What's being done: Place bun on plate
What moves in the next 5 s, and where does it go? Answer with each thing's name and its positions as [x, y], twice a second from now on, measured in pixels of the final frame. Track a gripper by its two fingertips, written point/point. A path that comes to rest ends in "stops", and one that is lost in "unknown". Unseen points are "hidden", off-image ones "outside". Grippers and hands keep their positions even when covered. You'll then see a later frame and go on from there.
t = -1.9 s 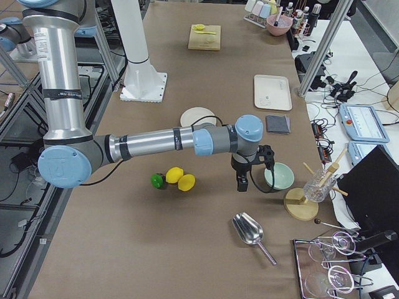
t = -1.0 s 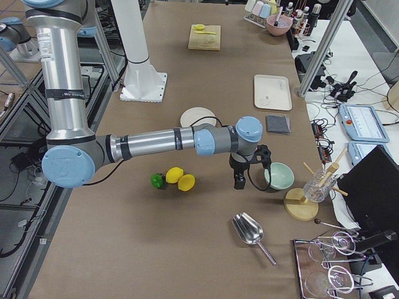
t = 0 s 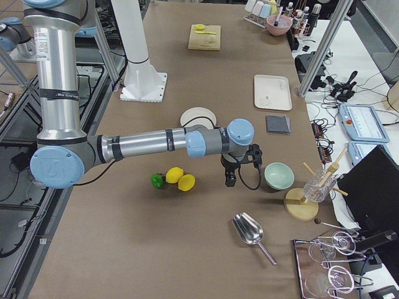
round cream plate: [198, 119] [198, 119] [198, 119] [198, 119] [198, 119] [198, 119] [198, 119] [198, 119] [199, 118] [200, 115] [204, 100]
right gripper: [229, 187]/[231, 184] [229, 185]/[231, 182] [229, 182]/[230, 179] [223, 164]/[224, 161] [218, 147]/[218, 145] [213, 143]/[213, 141] [208, 139]/[209, 137] [205, 137]/[206, 134] [204, 136]/[205, 134] [204, 133]/[205, 130] [208, 116]/[209, 114]

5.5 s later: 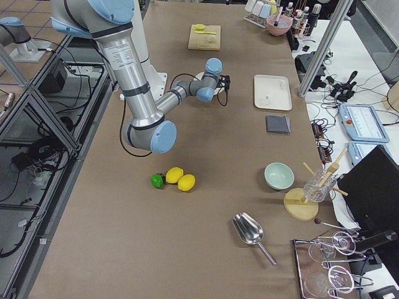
small pale bun: [211, 39] [211, 39] [211, 39] [211, 39] [211, 39] [213, 39] [215, 40] [215, 47] [210, 63] [206, 79] [205, 83]
right gripper: [212, 98]/[213, 97] [211, 99]/[212, 97] [211, 100]/[212, 97] [219, 112]/[219, 109] [220, 118]/[221, 116] [220, 122]/[221, 119] [220, 123]/[220, 121] [220, 130]/[220, 128] [221, 147]/[221, 144] [222, 163]/[222, 161] [222, 167]/[222, 164]
left gripper: outside outside [222, 26]/[222, 24] [217, 35]/[217, 33] [212, 39]/[212, 36] [212, 40]/[212, 37] [214, 41]/[214, 38] [214, 47]/[214, 45] [209, 64]/[209, 61] [204, 81]/[204, 77] [204, 83]/[204, 80]

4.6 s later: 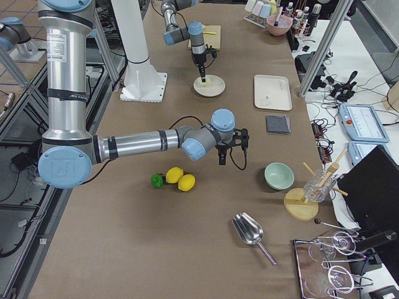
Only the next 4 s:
right gripper: [222, 165]/[223, 163] [222, 167]/[222, 164] [222, 169]/[222, 166] [222, 173]/[223, 170] [225, 187]/[225, 184] [228, 201]/[227, 198] [228, 205]/[227, 202] stops
left gripper: [204, 82]/[204, 79] [204, 83]/[204, 80] [205, 84]/[205, 81] [207, 79]/[207, 76] [217, 53]/[217, 50] [226, 27]/[227, 25] [225, 17]/[226, 15] [221, 13]/[221, 11] [218, 9]/[218, 7]

